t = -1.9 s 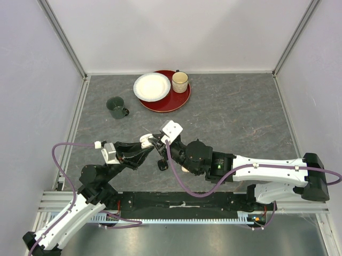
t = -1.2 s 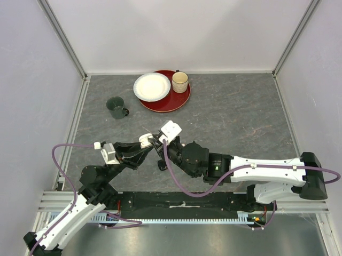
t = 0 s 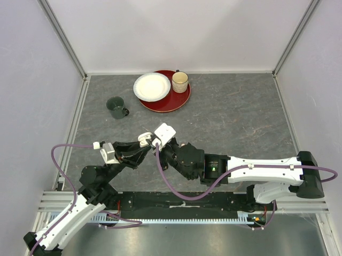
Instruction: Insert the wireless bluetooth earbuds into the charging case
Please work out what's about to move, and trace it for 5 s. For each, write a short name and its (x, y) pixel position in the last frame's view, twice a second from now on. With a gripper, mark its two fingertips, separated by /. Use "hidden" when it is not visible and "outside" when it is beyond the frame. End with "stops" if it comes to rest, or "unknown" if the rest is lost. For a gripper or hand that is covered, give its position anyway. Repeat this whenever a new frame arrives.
robot's right gripper: (148, 138)/(150, 136) (148, 137)/(151, 134) (149, 137)/(151, 134) (149, 139)/(151, 136) (145, 140)/(157, 129) (154, 117)/(168, 111) (149, 136)/(157, 138) (147, 138)/(151, 142) (147, 139)/(149, 141) (148, 138)/(151, 139) (148, 137)/(154, 138)

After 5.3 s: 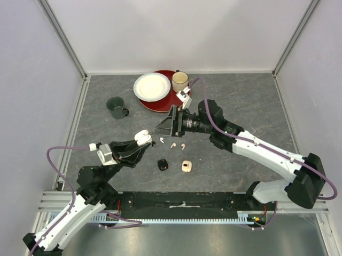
white charging case: (143, 138) (139, 140) (137, 139) stops
white earbud: (146, 139) (143, 141) (141, 140) stops
white earbud: (162, 140) (162, 140) (162, 140) (162, 140) (162, 140) (162, 141) (163, 142) (165, 142) (165, 142) (167, 142) (168, 136)
robot's left gripper: (147, 138)/(150, 142) (143, 140)/(146, 143) (141, 140)/(144, 143) (139, 139)/(142, 143) stops
robot's right gripper: (151, 131)/(158, 132) (167, 121)/(174, 122) (162, 138)/(169, 137) (161, 139)/(168, 138) (160, 138)/(166, 137) (160, 138)/(165, 137) (162, 138)/(164, 137) (164, 139)/(168, 138) (165, 139)/(169, 138) (166, 139)/(168, 138) (169, 132)/(171, 132)

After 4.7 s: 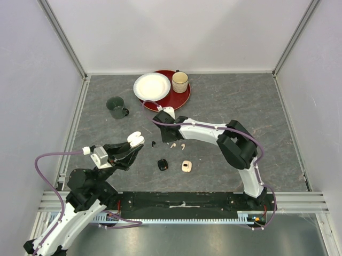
white charging case: (136, 139) (136, 137) (137, 136) (139, 136) (140, 136) stops
white earbud: (167, 142) (168, 131) (169, 119) (159, 123) (147, 131) (138, 138) stops
robot's left gripper: (140, 140)/(143, 143) (138, 138)/(141, 141) (140, 136)/(143, 139) (144, 136)/(147, 140) stops
robot's right gripper: (167, 139)/(169, 139) (172, 123)/(174, 123) (172, 112)/(174, 112) (157, 122)/(159, 121) (144, 130)/(145, 129) (138, 134)/(140, 133) stops

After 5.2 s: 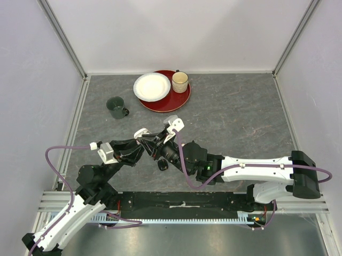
white charging case: (142, 135) (142, 135) (142, 136) (145, 137) (150, 138) (156, 139) (161, 140) (164, 140) (170, 138) (181, 134) (192, 130)
white earbud: hidden hidden hidden (149, 138) (154, 139) (159, 140) (164, 142) hidden hidden hidden hidden
white earbud: (138, 139) (139, 139) (141, 140) (144, 141) (148, 141) (153, 142) (158, 143) hidden hidden hidden hidden
robot's left gripper: (146, 136)/(149, 140) (146, 136)/(149, 140) (147, 137)/(150, 141) (149, 138)/(152, 141) (151, 137)/(153, 141) (160, 141)/(162, 145) (164, 142)/(166, 146) (166, 141)/(168, 145) (168, 132)/(170, 134) (187, 126)/(190, 127) (193, 132)/(196, 131)
robot's right gripper: (139, 136)/(142, 135) (139, 138)/(144, 134) (140, 134)/(153, 125) (153, 117)/(169, 112) (162, 119)/(175, 116) (159, 125)/(170, 122) (157, 131)/(168, 127) (161, 133)/(172, 129) (176, 124)/(190, 124) (222, 114)/(237, 122) (227, 114)/(243, 123)

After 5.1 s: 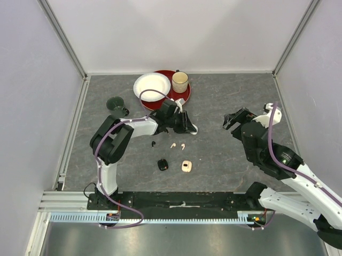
robot's left gripper: (193, 132)/(196, 131) (192, 131)/(194, 129) (191, 131)/(194, 130) (184, 131)/(193, 128) (171, 121)/(185, 119) (148, 132)/(163, 130) (139, 132)/(156, 130) (137, 135)/(155, 132) (134, 137)/(152, 133) stops
robot's right gripper: (227, 115)/(242, 123) (224, 117)/(239, 125) (222, 118)/(238, 126) (221, 119)/(236, 126) (210, 125)/(227, 130) (190, 153)/(205, 156) (184, 162)/(198, 165) (183, 165)/(198, 167) (181, 166)/(193, 167) (184, 166)/(193, 165) (186, 166)/(197, 162)

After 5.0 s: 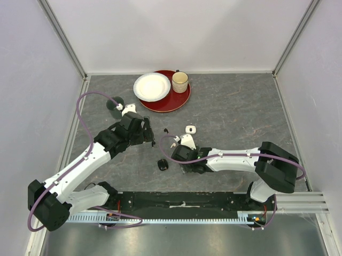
beige charging case: hidden hidden hidden (179, 141) (179, 141) (179, 141) (179, 141) (178, 140) (173, 137) (160, 131) (154, 130)
robot's left gripper: (135, 138)/(152, 134) (135, 137)/(152, 133) (138, 131)/(154, 129) (158, 132)/(169, 137) (167, 136)/(176, 143) (170, 137)/(177, 143) (176, 140)/(178, 142) (176, 139)/(180, 142) (177, 141)/(178, 141) (158, 130)/(159, 131) (154, 127)/(156, 130)
robot's right gripper: (186, 167)/(197, 162) (187, 166)/(195, 162) (181, 152)/(188, 147) (177, 145)/(183, 137) (175, 147)/(180, 137) (174, 147)/(179, 137) (175, 147)/(180, 137) (173, 146)/(178, 137) (172, 148)/(181, 133) (177, 124)/(191, 116) (159, 127)/(163, 135)

